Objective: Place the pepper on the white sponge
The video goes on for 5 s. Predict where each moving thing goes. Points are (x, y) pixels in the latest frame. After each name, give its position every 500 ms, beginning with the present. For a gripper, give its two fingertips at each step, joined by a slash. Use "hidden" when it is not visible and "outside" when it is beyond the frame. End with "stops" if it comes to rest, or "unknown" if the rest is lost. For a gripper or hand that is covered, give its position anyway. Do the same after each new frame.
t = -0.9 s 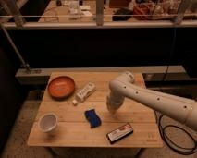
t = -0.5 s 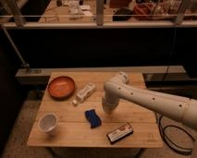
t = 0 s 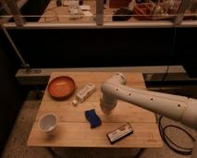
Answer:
robot's right gripper: (106, 112)/(105, 111) (105, 112)/(103, 111) (102, 113)/(101, 112) (98, 113)/(97, 113) (97, 114)/(95, 113) (95, 114)/(94, 114) (94, 115)/(93, 114) (94, 116)/(92, 115) (94, 117)/(92, 116) (99, 121)/(86, 114) (100, 122)/(85, 114)

